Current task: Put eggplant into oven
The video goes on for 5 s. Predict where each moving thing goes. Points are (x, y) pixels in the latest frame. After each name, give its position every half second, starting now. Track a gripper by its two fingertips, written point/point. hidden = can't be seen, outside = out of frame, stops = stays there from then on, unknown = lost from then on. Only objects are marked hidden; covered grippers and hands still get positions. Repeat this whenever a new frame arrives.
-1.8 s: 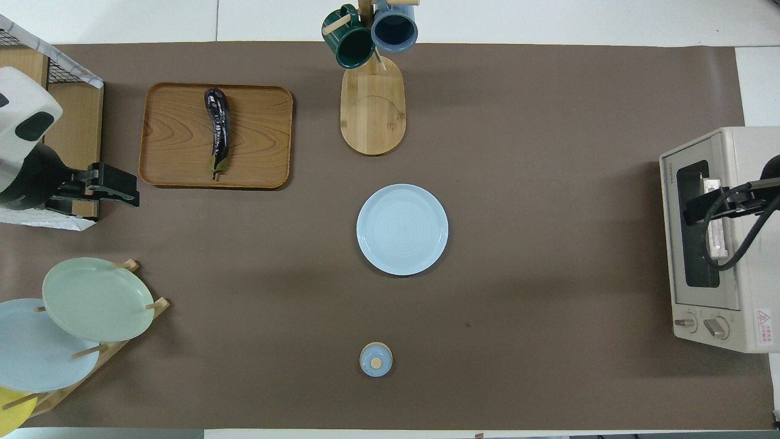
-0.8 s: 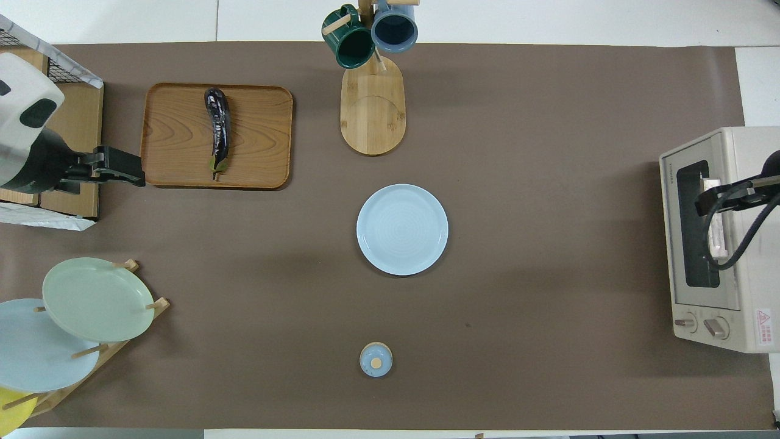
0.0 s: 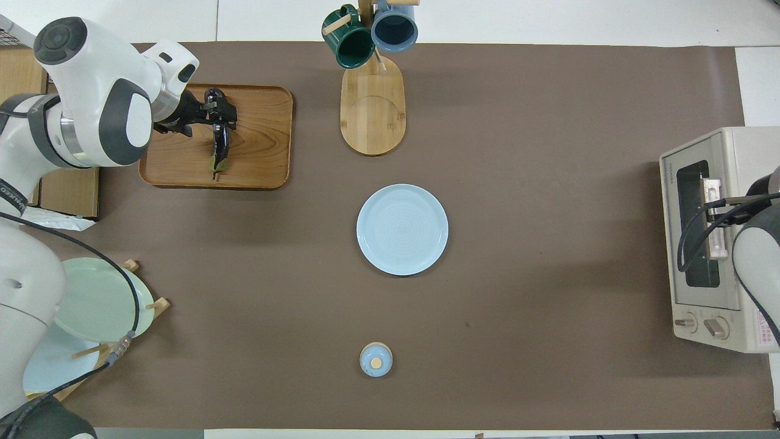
dark purple eggplant: (219, 130) (219, 130) (221, 130) (223, 132) (251, 150) (365, 220) (395, 230) (401, 228) (408, 229) stops
toaster oven door: (700, 222) (700, 222) (673, 223) (649, 225) (636, 228) stops
robot's left gripper: (229, 122)/(188, 130) (237, 123)/(198, 130) (239, 128)/(209, 132) (224, 127)/(211, 129) (256, 143)/(239, 148) (373, 205)/(358, 210) (399, 219)/(385, 223) (400, 217)/(381, 221) (378, 191)/(333, 201) (235, 147)/(184, 158) (149, 171)/(91, 175)
robot's right gripper: (723, 220)/(722, 220) (712, 220)/(712, 220) (676, 220)/(675, 220) (608, 221)/(608, 221) (589, 223)/(589, 223) (576, 224)/(576, 224) (559, 213)/(542, 212) (572, 206)/(541, 205) (556, 205)/(511, 209) (437, 209)/(388, 213) (379, 229)/(339, 233)

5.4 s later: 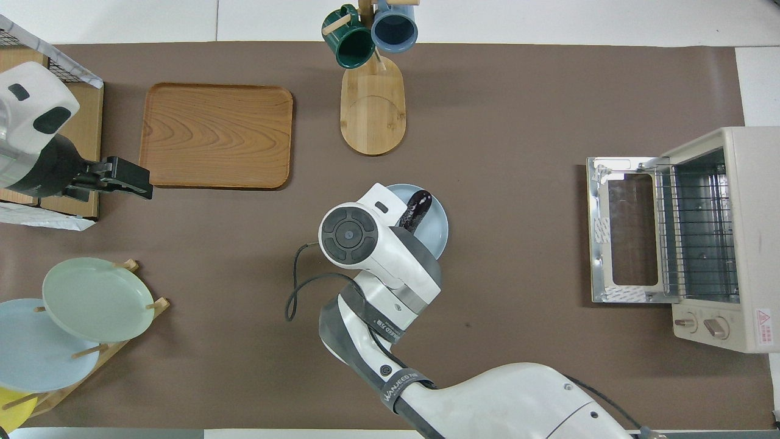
dark purple eggplant: (409, 229) (416, 227) (458, 214) (540, 179) hidden hidden hidden hidden (700, 207) stops
light blue plate: (402, 229) (410, 228) (454, 218) (544, 191) hidden hidden (691, 213) hidden (692, 217) stops
robot's left gripper: (145, 190)/(85, 193) (128, 193)/(63, 192) (127, 202)/(63, 201) (126, 202)/(60, 200) (133, 201)/(71, 201) (133, 201)/(71, 201) (128, 201)/(65, 202) stops
robot's right gripper: (377, 238)/(353, 240) (371, 242)/(364, 243) (396, 228)/(395, 228) (528, 193)/(527, 193) (625, 213)/(623, 214) (654, 225)/(652, 226) (660, 231)/(646, 236) (634, 209)/(616, 216) (579, 218)/(579, 218) (579, 222)/(579, 222) (581, 227)/(580, 227)

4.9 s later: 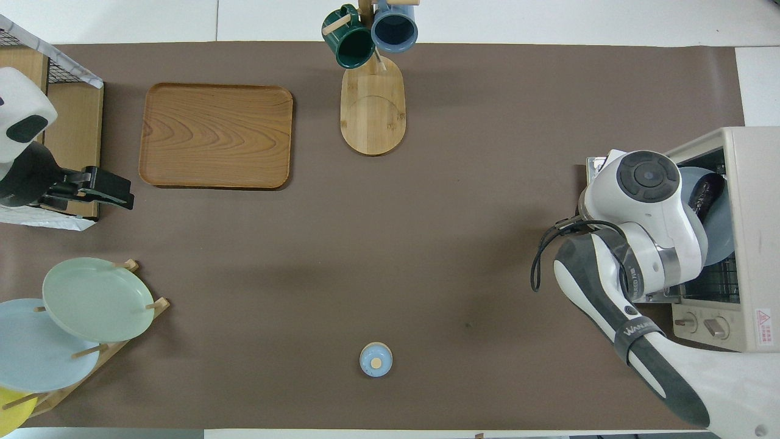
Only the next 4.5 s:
toaster oven door: (631, 229) (632, 229) (649, 226) (689, 222) (697, 222) stops
robot's right gripper: (581, 225)/(580, 225) (583, 227)/(582, 228) (613, 216)/(613, 216) (693, 213)/(692, 213) (722, 225)/(716, 227) (747, 204)/(695, 220) (745, 205)/(683, 220) (756, 203)/(691, 215) stops

